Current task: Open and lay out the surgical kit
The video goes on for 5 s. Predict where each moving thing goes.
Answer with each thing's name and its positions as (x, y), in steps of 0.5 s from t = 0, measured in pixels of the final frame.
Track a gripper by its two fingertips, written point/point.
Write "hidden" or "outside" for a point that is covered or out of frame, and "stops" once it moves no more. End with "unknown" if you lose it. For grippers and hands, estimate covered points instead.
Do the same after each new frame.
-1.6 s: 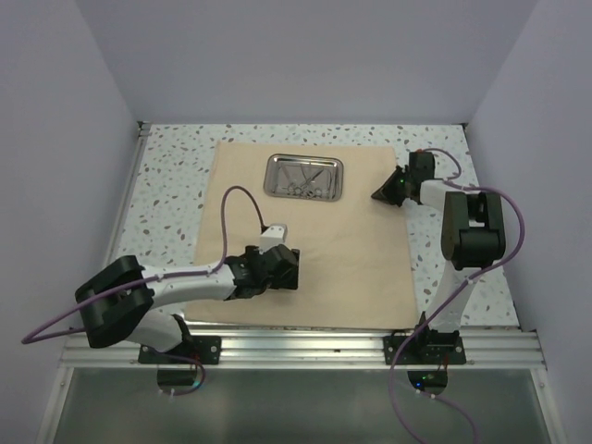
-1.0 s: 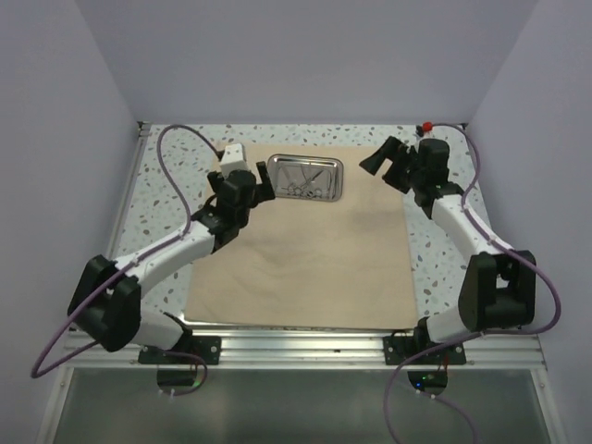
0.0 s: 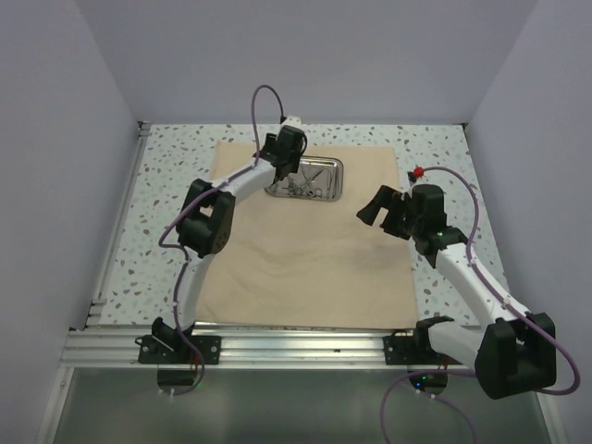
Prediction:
robot's left gripper: (271, 159)/(288, 162) (264, 168)/(277, 169) (263, 172)/(276, 174) (271, 170)/(283, 172) (271, 172)/(282, 173) (278, 173)/(285, 174) (270, 175)/(278, 176) (275, 176)/(277, 176) (276, 175)/(277, 175) (275, 177)/(275, 177) (270, 172)/(270, 172)
robot's right gripper: (359, 214)/(383, 223) (357, 214)/(382, 224) (356, 215)/(381, 225) (355, 216)/(379, 226) (354, 217)/(379, 227) (354, 219)/(378, 228) (353, 220)/(378, 230) stops

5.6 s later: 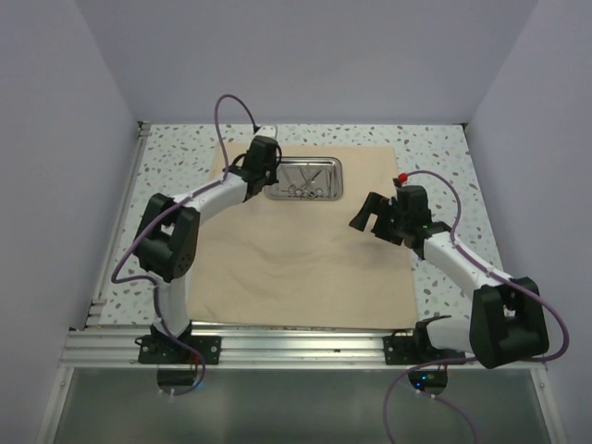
flat steel tweezers: hidden hidden hidden hidden (276, 179) (269, 182) (260, 222) (244, 263) (240, 273) stops
robot's left gripper: (267, 173)/(269, 173) (274, 176)/(278, 176) (270, 180)/(283, 181) (279, 177)/(283, 177) (279, 175)/(279, 175) (270, 177)/(270, 177) (258, 230)/(258, 230) (239, 269)/(239, 268) (230, 258)/(258, 256) (251, 196)/(270, 195) (280, 167)/(295, 168)

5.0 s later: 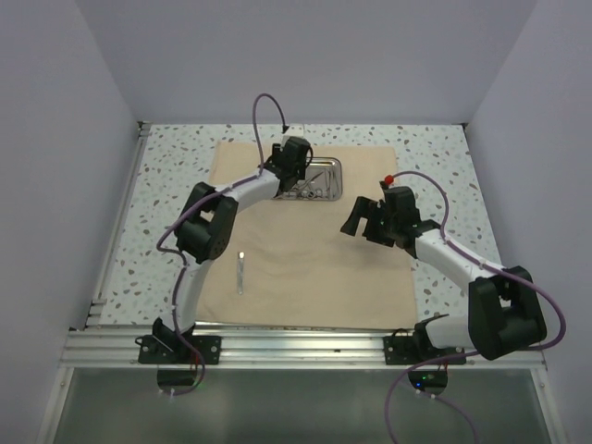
slim steel scalpel handle: hidden (291, 179) (283, 181) (280, 182) (281, 190) (281, 192) (281, 192) (281, 192) (280, 191) (276, 187) (273, 183)
robot's left gripper: (281, 167)/(296, 168) (283, 168)/(298, 170) (274, 166)/(279, 166) (278, 165)/(278, 165) (262, 174)/(279, 175) (253, 167)/(271, 166) (270, 190)/(287, 188) (274, 191)/(290, 187) (270, 175)/(286, 172) (271, 167)/(279, 166) (274, 166)/(274, 166)

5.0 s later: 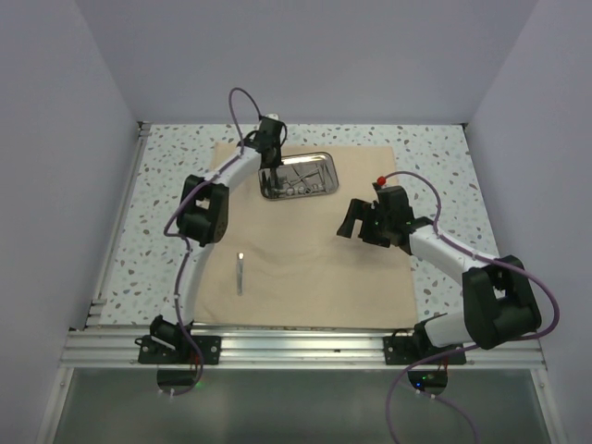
slim steel scalpel handle: (273, 183) (272, 199) (270, 215) (279, 220) (285, 222) (285, 220) (285, 219) (283, 217) (277, 208) (249, 257) (240, 273)
robot's left gripper: (274, 166)/(274, 166) (270, 173)/(270, 173) (266, 195)/(266, 195) (247, 202)/(273, 203) (267, 197)/(293, 201) (279, 218)/(296, 223) (288, 216)/(288, 216) (285, 215)/(285, 215) (280, 198)/(280, 198) (248, 247)/(248, 247) (223, 271)/(254, 270)

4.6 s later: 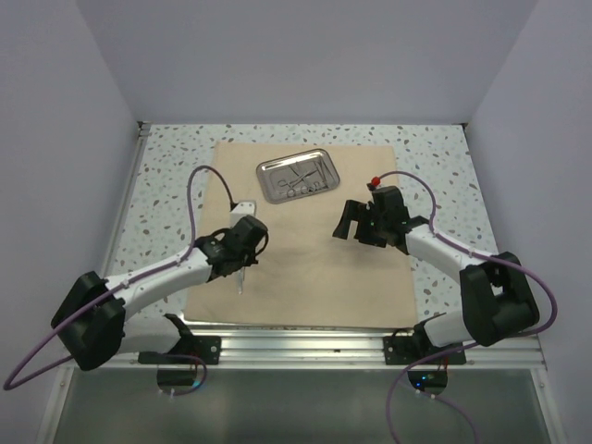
ring-handled steel forceps: (295, 182) (295, 182) (295, 182) (295, 182) (295, 182) (294, 182) (287, 183) (282, 183) (272, 174) (291, 261) (291, 281)
robot's left gripper: (246, 253)/(246, 253) (223, 270)/(254, 269) (253, 202)/(285, 203) (281, 159)/(306, 170) (290, 169)/(308, 180) (290, 170)/(303, 177) (295, 168)/(295, 168) (289, 176)/(289, 176) (277, 154)/(277, 154) (299, 245)/(299, 245) (282, 263)/(306, 263)

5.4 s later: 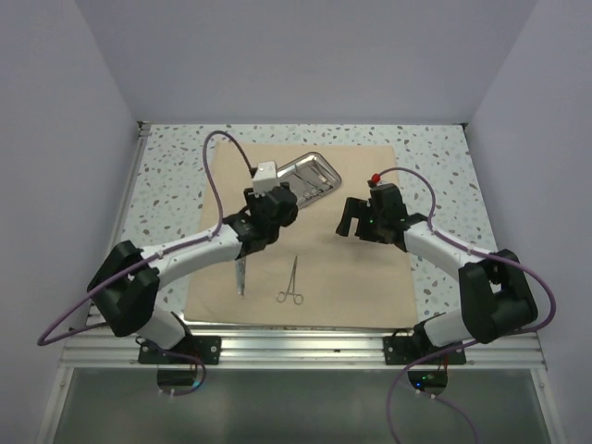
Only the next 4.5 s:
steel instrument tray: (299, 184) (299, 184) (299, 184) (300, 184) (299, 184) (299, 183) (291, 185) (285, 184) stops
steel surgical scissors: (310, 184) (310, 184) (310, 184) (311, 185) (310, 184) (310, 184) (299, 189) (292, 191) stops
thin steel tweezers: (320, 174) (320, 174) (320, 174) (321, 175) (320, 174) (320, 173) (316, 186) (312, 193) stops
robot's left gripper: (267, 206)/(288, 204) (264, 176)/(266, 176) (256, 184)/(261, 184) (257, 183)/(259, 183) (258, 184)/(262, 183) (257, 187)/(261, 186) (255, 172)/(256, 172) (251, 162)/(256, 160) (235, 163)/(247, 160) (279, 159)/(288, 159)
robot's right gripper: (338, 230)/(365, 235) (337, 231)/(363, 235) (337, 231)/(363, 235) (337, 231)/(364, 236) (337, 231)/(364, 236) (337, 233)/(363, 238) (337, 233)/(364, 238) (338, 233)/(365, 238) (339, 233)/(367, 237) (337, 200)/(365, 205)

